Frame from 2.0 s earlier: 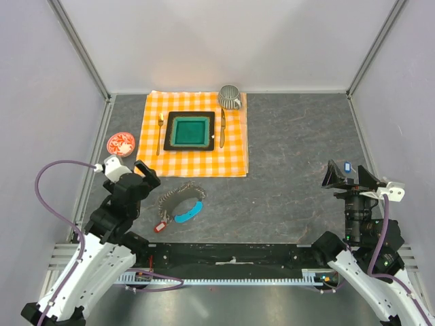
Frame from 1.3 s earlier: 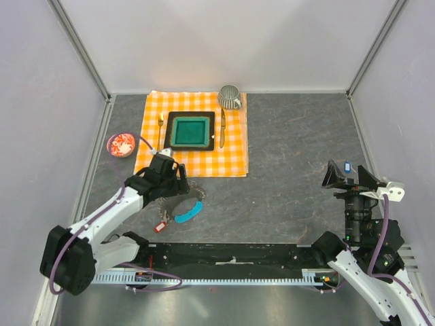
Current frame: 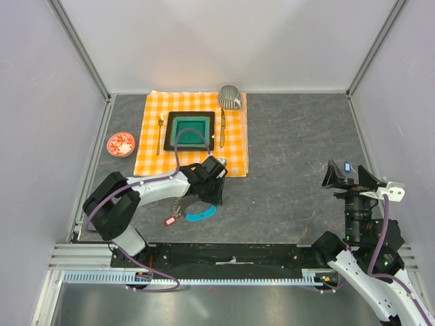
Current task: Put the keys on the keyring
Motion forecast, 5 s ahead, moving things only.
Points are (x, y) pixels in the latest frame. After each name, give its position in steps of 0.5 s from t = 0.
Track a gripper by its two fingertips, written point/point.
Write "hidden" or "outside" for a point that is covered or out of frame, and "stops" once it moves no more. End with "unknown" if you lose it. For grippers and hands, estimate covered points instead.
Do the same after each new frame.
metal keyring holder with blue handle: (195, 202) (193, 202) (193, 202) (192, 202) (191, 202) (191, 202) (194, 201) (209, 199) (223, 197) stops
robot's left gripper: (217, 203)/(221, 203) (214, 202)/(218, 203) (216, 199)/(222, 201) (214, 203)/(217, 204) (209, 201)/(210, 202) (205, 200)/(212, 201) (209, 199)/(213, 199) (211, 201)/(211, 201) (237, 201)/(237, 201) (237, 204)/(237, 204) (228, 206)/(235, 210)

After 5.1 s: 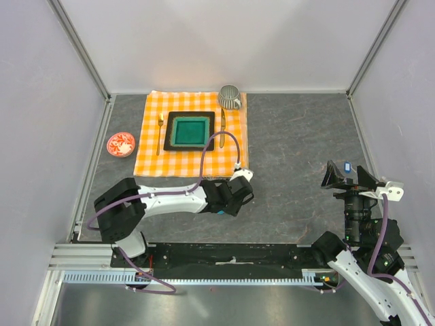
metal keyring holder with blue handle: (223, 196) (224, 196) (224, 195) (224, 195) (220, 192) (217, 190) (223, 195) (230, 200) (232, 201) stops
robot's left gripper: (228, 203)/(236, 208) (227, 203)/(232, 205) (226, 208)/(228, 209) (229, 210)/(229, 210) (223, 200)/(223, 200) (225, 190)/(225, 190) (231, 183)/(231, 183) (232, 192)/(232, 192) stops
robot's right gripper: (331, 160)/(358, 164) (331, 160)/(358, 164) (331, 160)/(358, 164) (331, 160)/(358, 164) (330, 160)/(358, 164) (314, 163)/(341, 159) (266, 176)/(286, 164) (246, 198)/(257, 182) (238, 198)/(242, 190) (236, 196)/(237, 193) (236, 196)/(236, 196)

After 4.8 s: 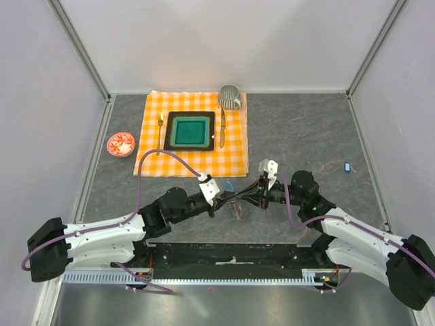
metal keyring holder with blue handle: (234, 200) (236, 197) (239, 188) (239, 203) (240, 202) (239, 205) (231, 201) (231, 198) (230, 198) (231, 198) (237, 186)
key with red tag: hidden (230, 192) (237, 187) (237, 198) hidden (237, 207) (232, 204) (232, 200) (232, 200) (230, 199) (234, 186)
robot's left gripper: (235, 194)/(235, 194) (231, 187)/(235, 193) (227, 174)/(233, 185) (232, 185)/(237, 194) (241, 197)/(242, 202) (242, 201)/(242, 201) (232, 193)/(232, 193) (234, 188)/(234, 188) (235, 187)/(235, 187) (235, 188)/(235, 188) (229, 179)/(233, 190)
robot's right gripper: (237, 195)/(237, 195) (238, 191)/(238, 191) (243, 179)/(243, 179) (242, 195)/(242, 195) (242, 197)/(242, 197) (243, 199)/(243, 199) (242, 194)/(244, 190) (236, 190)/(237, 185) (235, 191)/(236, 187) (235, 190)/(235, 190) (239, 178)/(239, 178)

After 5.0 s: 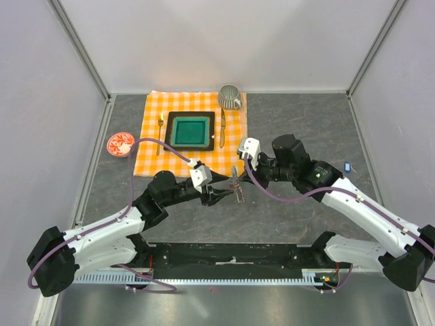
metal keyring holder with blue handle: (237, 185) (249, 200) (248, 200) (244, 199) (246, 199) (242, 200) (235, 199) (222, 198) (209, 195) (204, 190) (201, 189)
key with red tag: (235, 185) hidden (245, 200) (243, 198) (243, 199) (240, 199) (233, 199) (220, 199) (209, 195) (207, 189) (205, 188)
robot's left gripper: (229, 178)/(233, 190) (234, 179)/(238, 196) (244, 184)/(245, 194) (246, 188)/(246, 193) (247, 190)/(247, 192) (245, 191)/(245, 191) (232, 190)/(232, 190) (224, 187)/(224, 187) (211, 186)/(211, 186) (204, 180)/(204, 180) (202, 178)/(202, 178)
robot's right gripper: (240, 178)/(240, 178) (249, 190)/(249, 190) (249, 191)/(249, 191) (249, 192)/(249, 192) (249, 192)/(249, 192) (250, 191)/(251, 186) (254, 181)/(270, 161) (288, 150)/(312, 149) (338, 154)/(356, 163) (348, 155)/(354, 159) (352, 155)/(357, 159)

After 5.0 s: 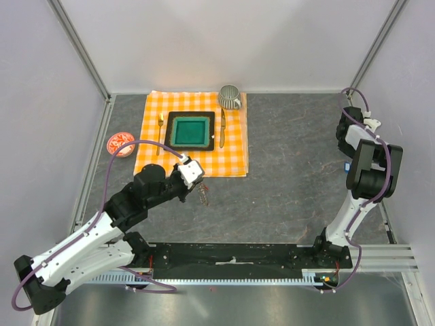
metal keyring holder with blue handle: (201, 189) (201, 188) (201, 188) (201, 188) (203, 189) (211, 191) (222, 193) (228, 194) (232, 195) stops
key with red tag: (205, 187) (205, 187) (205, 187) (203, 186) (203, 189) (211, 191) (224, 192) hidden hidden hidden hidden
key with blue tag: (348, 167) (348, 167) (347, 166) (340, 165) (299, 161) (270, 166) (254, 181) (246, 189) (239, 195) stops
robot's left gripper: (202, 178)/(202, 178) (202, 178)/(202, 178) (202, 178)/(202, 178) (202, 178)/(202, 178) (203, 179)/(203, 179) (211, 182)/(211, 182) (225, 186)/(225, 186) (231, 191)/(231, 191) stops
robot's right gripper: (352, 156)/(357, 159) (351, 159)/(354, 161) (352, 161)/(352, 161) (346, 161)/(346, 161) (297, 150)/(297, 150) (266, 159)/(266, 159) (254, 176)/(254, 176) (246, 185)/(246, 185) (239, 190)/(239, 190) stops

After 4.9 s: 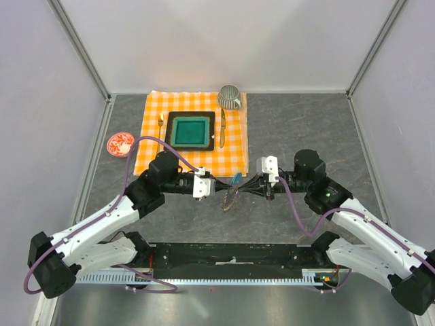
metal keyring holder with blue handle: (232, 192) (232, 193) (232, 193) (232, 192) (231, 192) (228, 190) (208, 179) (185, 180) stops
key with blue tag: (237, 194) (237, 194) (237, 194) (237, 194) (237, 193) (238, 193) (246, 196) (244, 201) (234, 200) stops
robot's left gripper: (232, 188)/(232, 188) (232, 188)/(232, 188) (232, 188)/(232, 188) (232, 187)/(232, 187) (232, 187)/(232, 187) (232, 186)/(232, 186) (208, 175)/(208, 175) (186, 174)/(186, 174) stops
robot's right gripper: (238, 188)/(238, 188) (238, 187)/(238, 187) (237, 187)/(237, 187) (237, 187)/(237, 187) (237, 187)/(237, 187) (237, 186)/(237, 186) (245, 190)/(245, 190) (238, 197)/(238, 197) (227, 194)/(227, 194) (227, 195)/(227, 195) (226, 195)/(231, 187)

